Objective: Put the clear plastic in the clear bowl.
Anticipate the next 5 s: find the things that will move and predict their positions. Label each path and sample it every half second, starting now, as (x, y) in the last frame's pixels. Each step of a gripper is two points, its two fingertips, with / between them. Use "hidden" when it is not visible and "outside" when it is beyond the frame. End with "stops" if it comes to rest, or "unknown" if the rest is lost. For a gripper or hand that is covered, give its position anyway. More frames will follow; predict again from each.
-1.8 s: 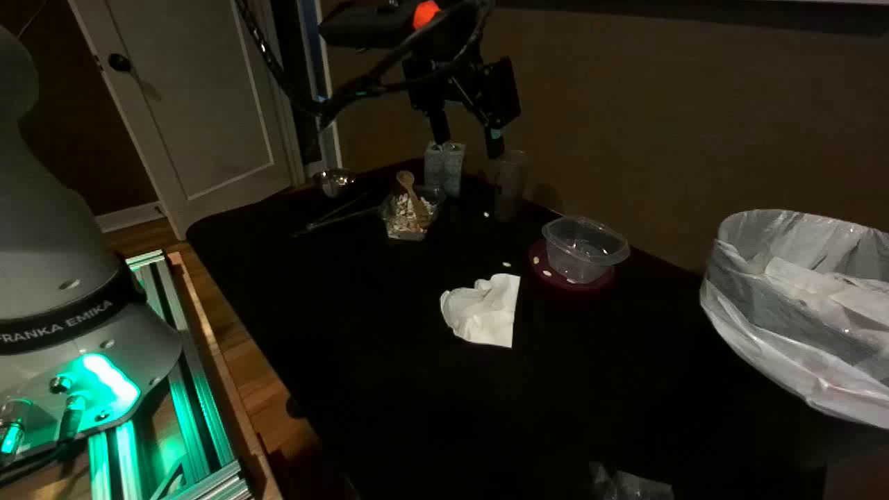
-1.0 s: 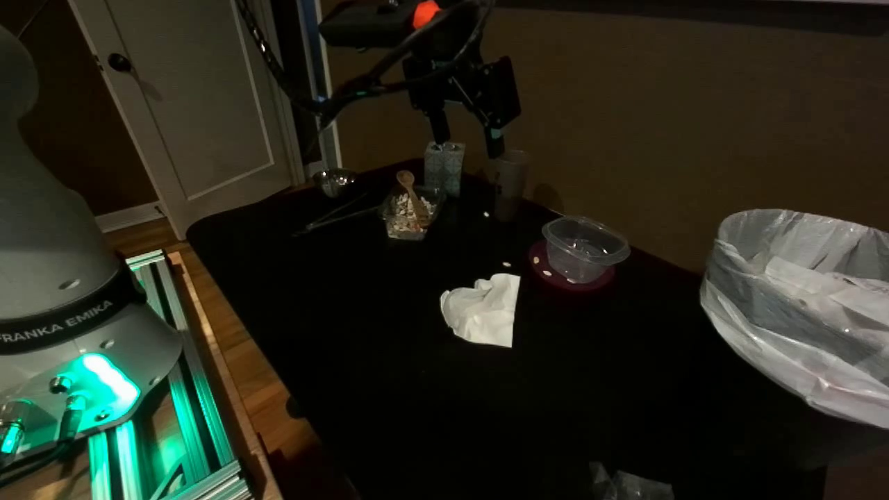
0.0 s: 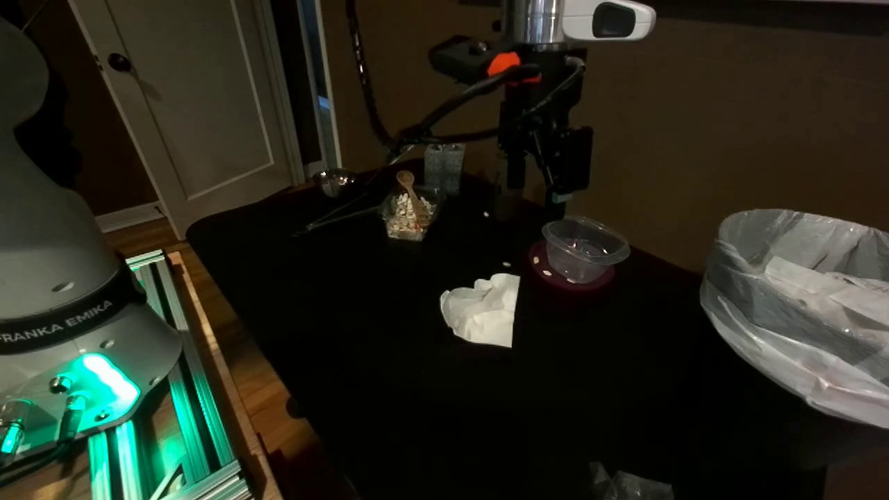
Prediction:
clear plastic bag with colorful contents: (632, 492) (632, 492) (632, 492) (632, 492) (632, 492) (632, 492) (631, 492) (631, 493) (631, 495) (628, 498) (579, 474)
gripper: (554, 219)/(517, 190) (587, 247)/(548, 213) (625, 370)/(578, 320) (633, 366)/(583, 316) (675, 450)/(614, 386) (674, 486)/(613, 419) outside/(614, 433) outside/(617, 467) outside/(639, 495) outside (609, 459)/(608, 458)

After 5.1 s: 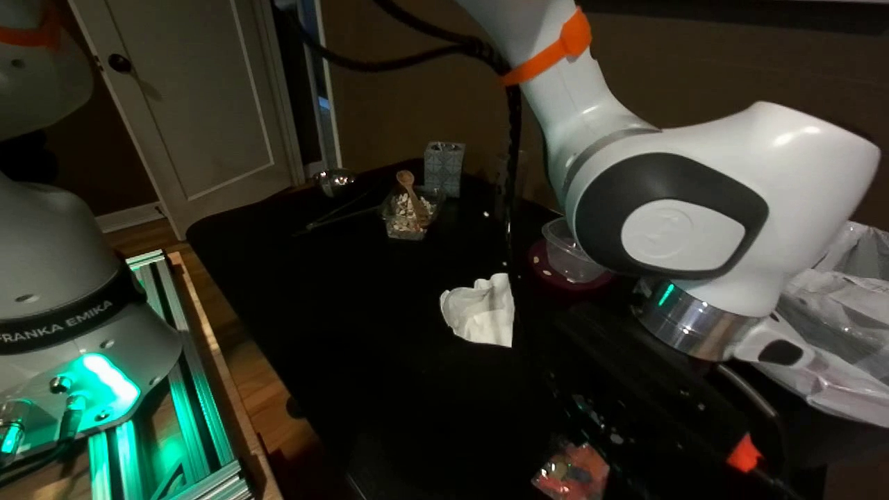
clear plastic bag with colorful contents: (572, 471) (564, 422) (555, 372) (550, 314) (548, 250) (549, 194) (566, 171) (576, 186) (572, 221) (571, 234) (570, 238)
gripper: (601, 446)/(600, 445) (573, 408)/(572, 407) (572, 375)/(571, 374) (554, 272)/(552, 272) (549, 180)/(548, 180) (549, 176)/(549, 177) (568, 153)/(567, 153) (580, 167)/(579, 167) (577, 201)/(576, 202) (575, 221)/(575, 221) (574, 229)/(573, 229)

